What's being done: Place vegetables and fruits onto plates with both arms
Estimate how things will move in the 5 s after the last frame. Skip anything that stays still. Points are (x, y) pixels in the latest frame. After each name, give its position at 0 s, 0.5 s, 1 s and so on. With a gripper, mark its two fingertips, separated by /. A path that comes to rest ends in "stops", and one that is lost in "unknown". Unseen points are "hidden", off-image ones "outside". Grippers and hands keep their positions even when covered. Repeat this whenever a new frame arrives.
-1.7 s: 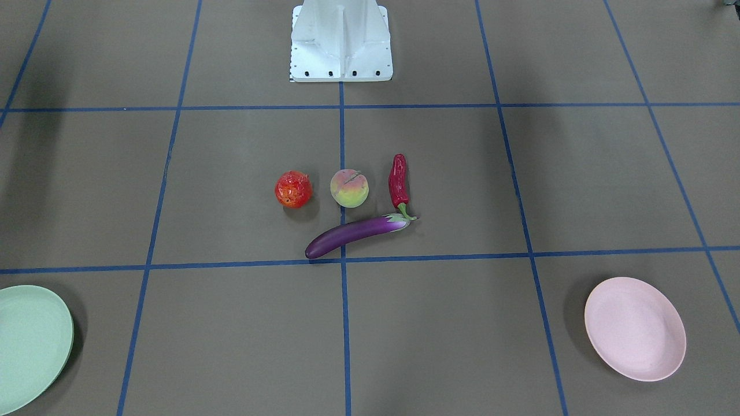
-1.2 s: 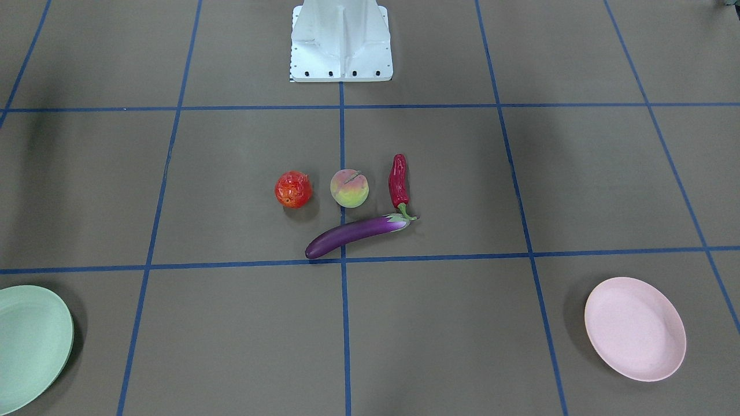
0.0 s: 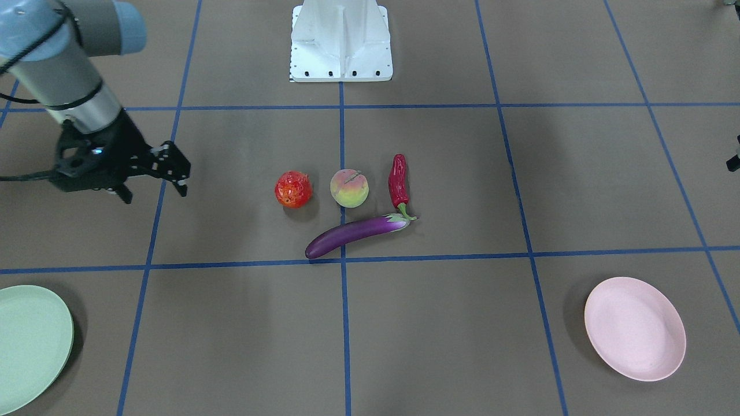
red pomegranate: (294, 190) (294, 190) (294, 190) (280, 198) (258, 213) (236, 227) (170, 256) (74, 295) (0, 325) stops
robot's left gripper: outside/(730, 169) outside/(717, 172) outside/(716, 172) outside/(716, 172) outside/(716, 172) outside/(709, 175) (707, 208)/(661, 193) (700, 211)/(653, 196) (673, 215)/(627, 202) (549, 221)/(505, 215) (450, 202)/(410, 198)
robot's right gripper: (181, 194)/(130, 201) (279, 195)/(233, 196) (309, 201)/(267, 200) (311, 195)/(271, 194) (309, 192)/(274, 192) (279, 216)/(241, 216) (176, 254)/(130, 261) (56, 305)/(8, 318) (4, 326)/outside (7, 341)/outside (17, 349)/outside

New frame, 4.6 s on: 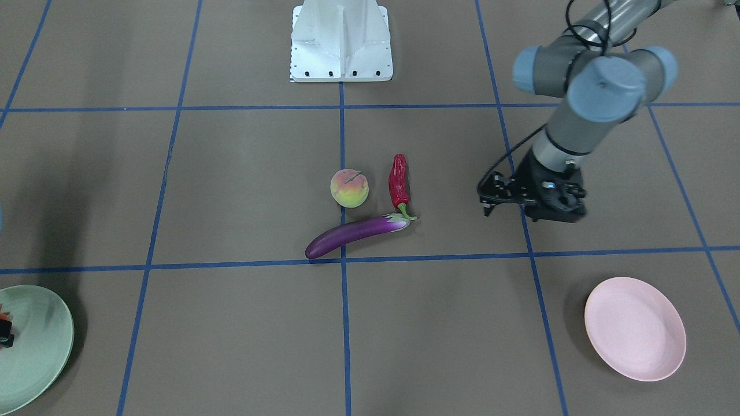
red chili pepper: (399, 184) (399, 184) (399, 184) (399, 184) (416, 201) (434, 219) (492, 254) (594, 288) (615, 305) (627, 320) (632, 327)
robot's left gripper: (533, 220)/(489, 214) (444, 200)/(404, 196) (425, 191)/(387, 188) (407, 193)/(386, 191) (402, 195)/(388, 194) (422, 213)/(407, 212) (493, 255)/(478, 252) (596, 296)/(580, 291) (654, 314)/(637, 309) (681, 325)/(633, 311) (682, 326)/(632, 311)
robot's right gripper: (8, 342)/outside (18, 350)/outside (25, 348)/outside (28, 348)/outside (35, 342)/outside (117, 305)/(63, 308) (216, 258)/(168, 257) (288, 208)/(241, 205) (340, 187)/(297, 182) (361, 175)/(319, 171) (372, 178)/(333, 175)

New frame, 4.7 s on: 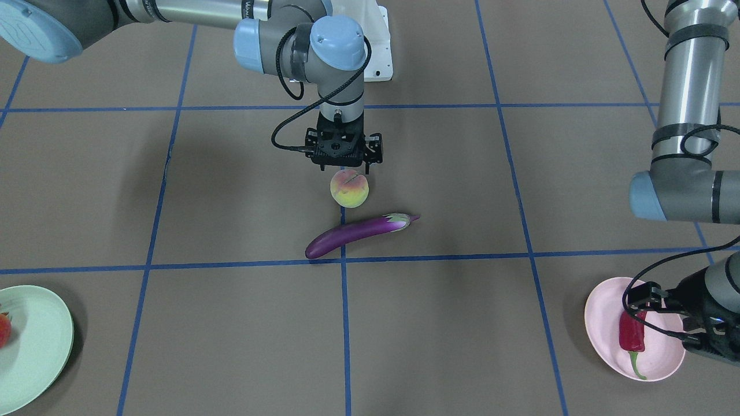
red pomegranate: (0, 329) (0, 329) (0, 329) (0, 329) (0, 329) (0, 329) (0, 329) (0, 329) (0, 328) (0, 322) (0, 314)
yellow-pink peach: (349, 188) (347, 189) (343, 192) (311, 209) (211, 257) (111, 304) (38, 337) (40, 331) (43, 325) stops
robot's left gripper: (682, 326)/(632, 311) (682, 326)/(632, 310) (682, 325)/(632, 310) (681, 325)/(631, 310) (661, 319)/(611, 311) (566, 296)/(520, 291) (467, 270)/(423, 266) (421, 251)/(378, 244) (395, 246)/(355, 227) (384, 243)/(354, 213) (374, 235)/(348, 203)
robot's right gripper: (365, 173)/(325, 169) (371, 184)/(332, 182) (361, 190)/(324, 189) (355, 198)/(319, 198) (294, 231)/(251, 234) (145, 277)/(94, 287) (50, 329)/outside (19, 333)/outside stops

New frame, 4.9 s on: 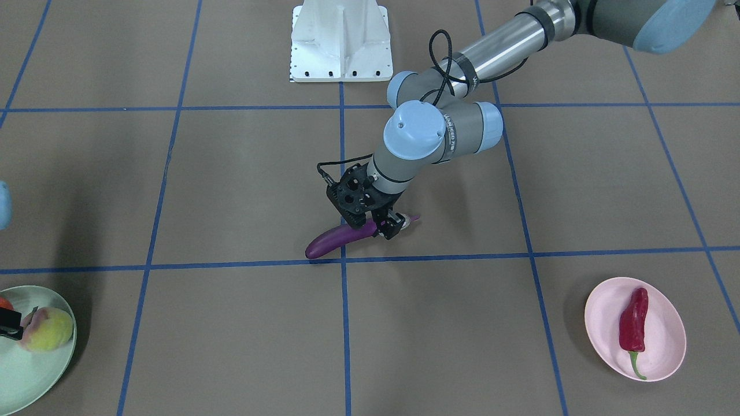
purple eggplant: (358, 232) (358, 232) (358, 232) (369, 237) (405, 254) (441, 272) (491, 291) (551, 312) (610, 333) (617, 336) (618, 336)
robot's left gripper: (374, 235)/(348, 203) (377, 241)/(352, 210) (380, 241)/(357, 213) (385, 239)/(364, 215) (380, 232)/(370, 221) (432, 245)/(420, 234) (541, 271)/(524, 263) (634, 298)/(616, 291) (660, 309)/(632, 296) (680, 310)/(629, 290) (724, 292)/(672, 274)
robot's right gripper: (17, 334)/outside (17, 334)/outside (17, 334)/outside (17, 334)/outside (17, 334)/outside (18, 334)/outside (19, 333)/outside (17, 327)/outside outside outside outside

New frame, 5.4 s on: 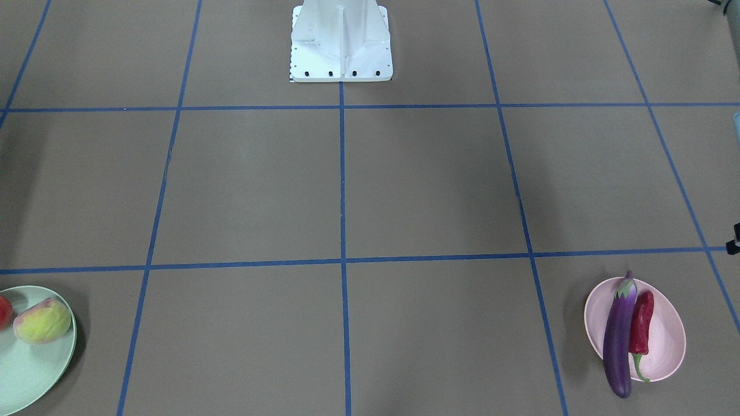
robot's left gripper: outside/(727, 250) outside outside outside stops

